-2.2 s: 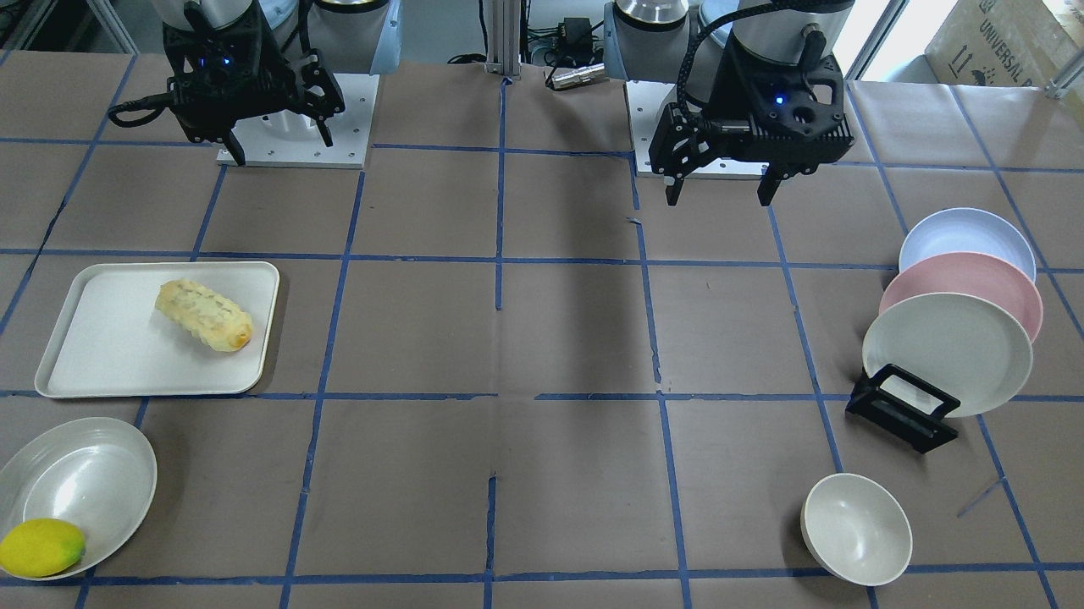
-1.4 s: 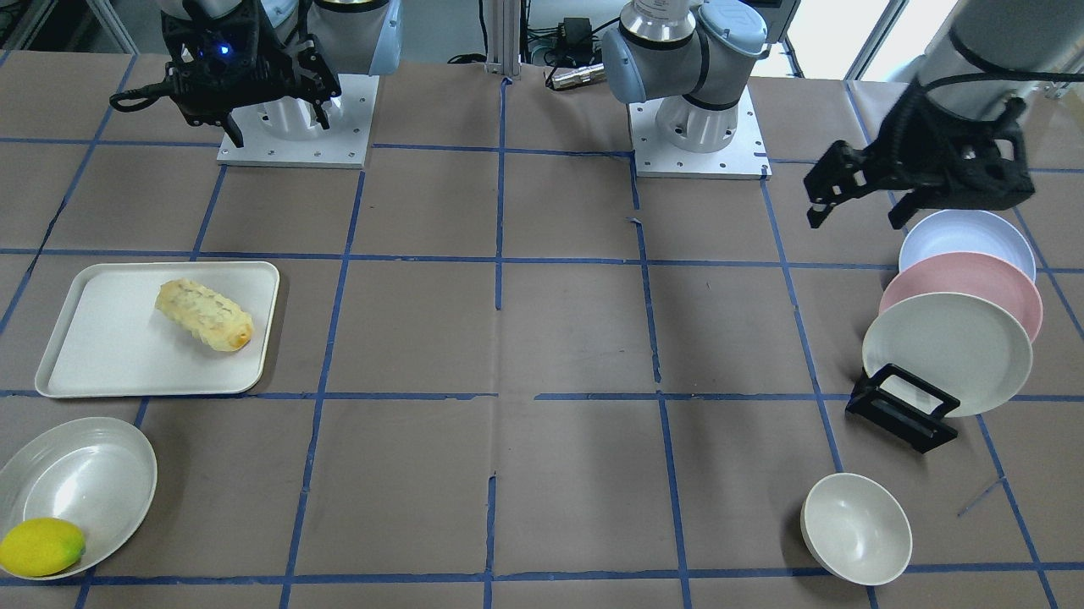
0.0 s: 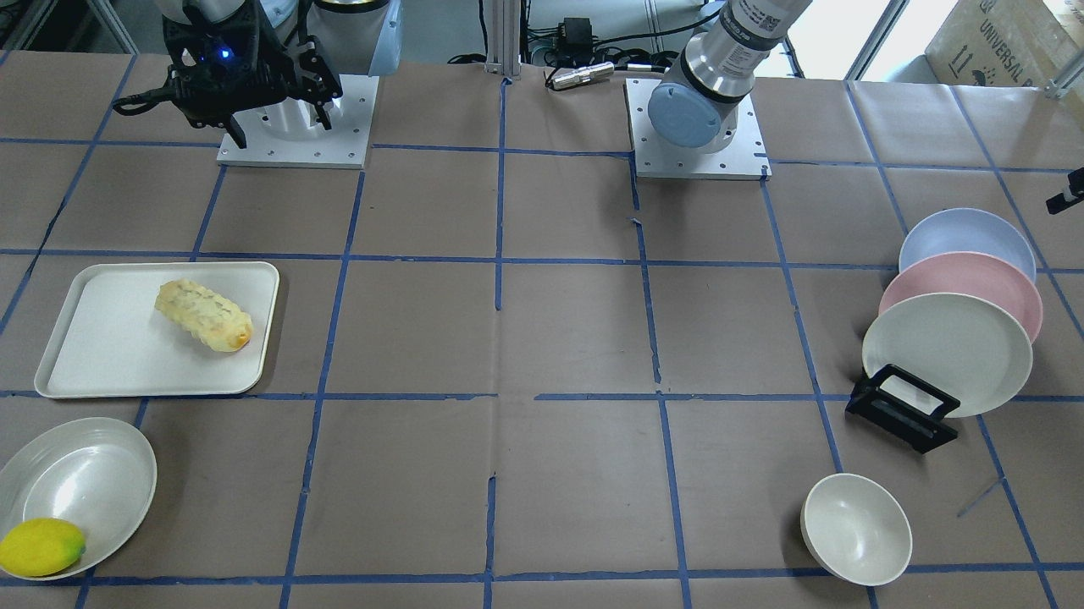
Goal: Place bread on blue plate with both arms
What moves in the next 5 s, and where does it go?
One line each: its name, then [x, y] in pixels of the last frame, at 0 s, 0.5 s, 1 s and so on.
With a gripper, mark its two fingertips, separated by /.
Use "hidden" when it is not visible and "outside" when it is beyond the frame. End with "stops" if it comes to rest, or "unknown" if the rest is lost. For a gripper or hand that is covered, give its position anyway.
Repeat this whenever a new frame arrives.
blue plate: [967, 261] [967, 261] [967, 261] [967, 261] [967, 261] [967, 260] [968, 259] [970, 259] [979, 251] [987, 235] [985, 201]
robot's left gripper: outside/[1065, 229] [1065, 299]/[1028, 280] [1039, 310]/[1005, 290] [1027, 312]/[995, 293] [1015, 304]/[992, 291] [1008, 302]/[991, 292] [1002, 298]/[995, 294] [1006, 297]/[1002, 294] [1023, 289]/[1020, 287] [1030, 272]/[1027, 270] [1034, 228]/[1031, 226]

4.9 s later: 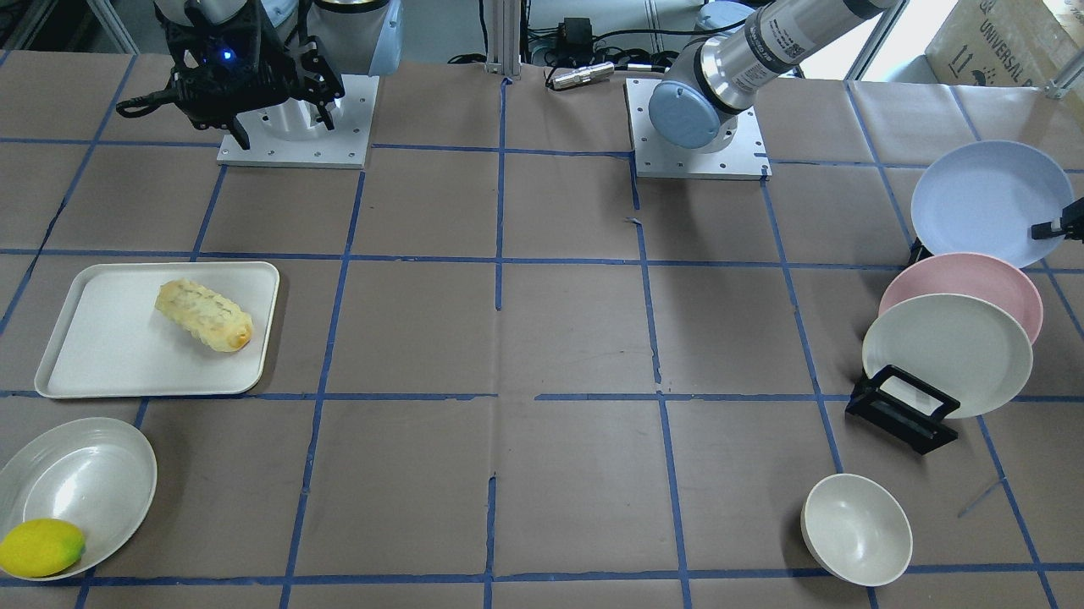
blue plate: [993, 205] [949, 186] [901, 172] [804, 208] [708, 243] [627, 280] [574, 319] [520, 358] [503, 380] [490, 399] [486, 404]
robot's left gripper: [1035, 237]/[1032, 234] [1015, 200]/[1012, 198] [951, 199]/[947, 197] [844, 236]/[840, 233] [725, 281]/[720, 280] [637, 301]/[631, 301] [595, 330]/[589, 330] [574, 371]/[568, 371] [558, 396]/[551, 396] [578, 398]/[539, 397] [641, 371]/[582, 368]
robot's right gripper: [329, 128]/[252, 146] [329, 128]/[252, 146] [328, 129]/[251, 147] [323, 133]/[247, 153] [261, 158]/[186, 186] [225, 201]/[161, 244] [232, 236]/[177, 283] [223, 268]/[175, 316] [220, 296]/[173, 343] [239, 295]/[194, 339] [238, 297]/[192, 339]

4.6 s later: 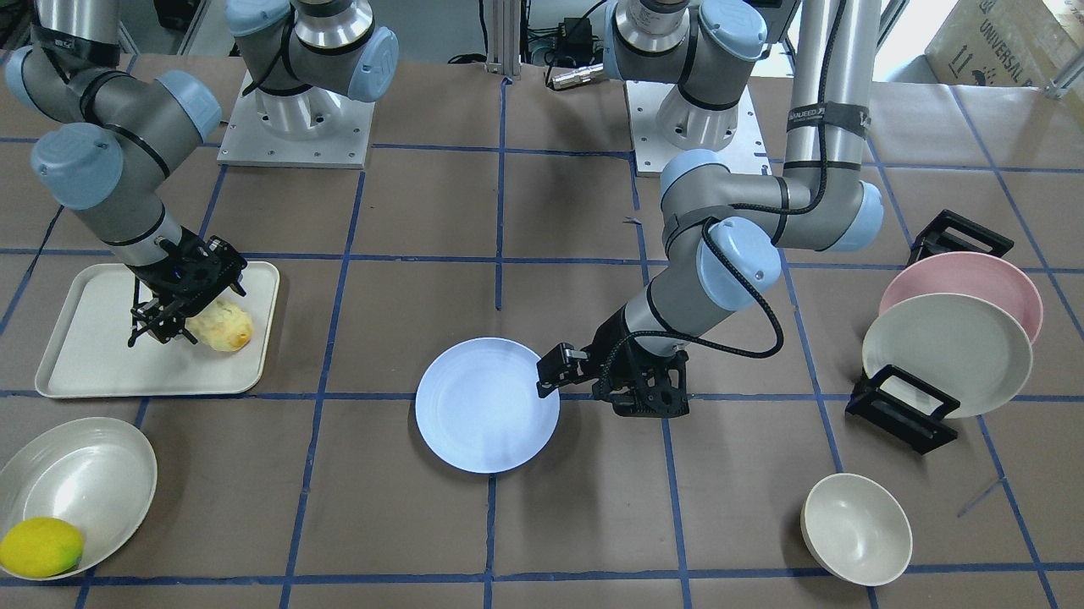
yellow bread loaf: [205, 315] [205, 315] [226, 308] [248, 300] [308, 288] [390, 292] [432, 338] [474, 383] [487, 405] [484, 414] [483, 416]
robot's left gripper: [589, 395]/[543, 393] [665, 354]/[603, 351] [740, 267]/[666, 264] [754, 210]/[670, 204] [760, 203]/[675, 198] [761, 201]/[676, 196] [763, 198]/[678, 193] [765, 200]/[680, 195] [765, 202]/[680, 197] [776, 206]/[690, 202] [778, 206]/[692, 202]
robot's right gripper: [239, 296]/[194, 339] [238, 297]/[193, 339] [230, 309]/[201, 333] [220, 303]/[213, 307] [300, 272]/[293, 275] [401, 280]/[394, 284] [465, 373]/[459, 377] [497, 397]/[491, 402] [508, 397]/[480, 418] [514, 383]/[461, 422] [454, 366]/[394, 404]

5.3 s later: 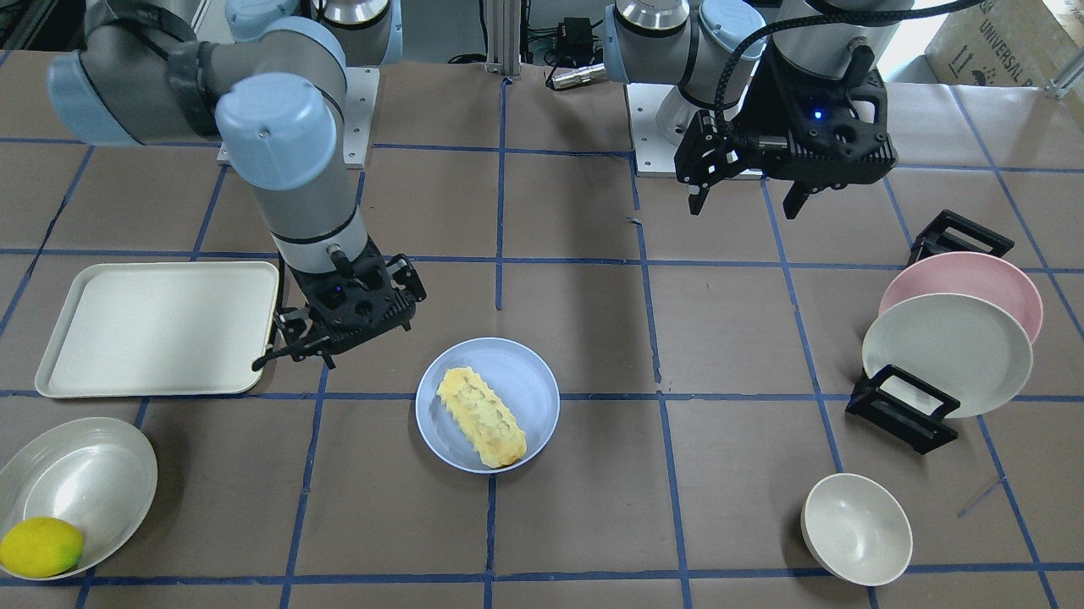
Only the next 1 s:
robot's right gripper: [404, 329]/[336, 364] [310, 270]/[232, 296] [230, 227]/[149, 252]

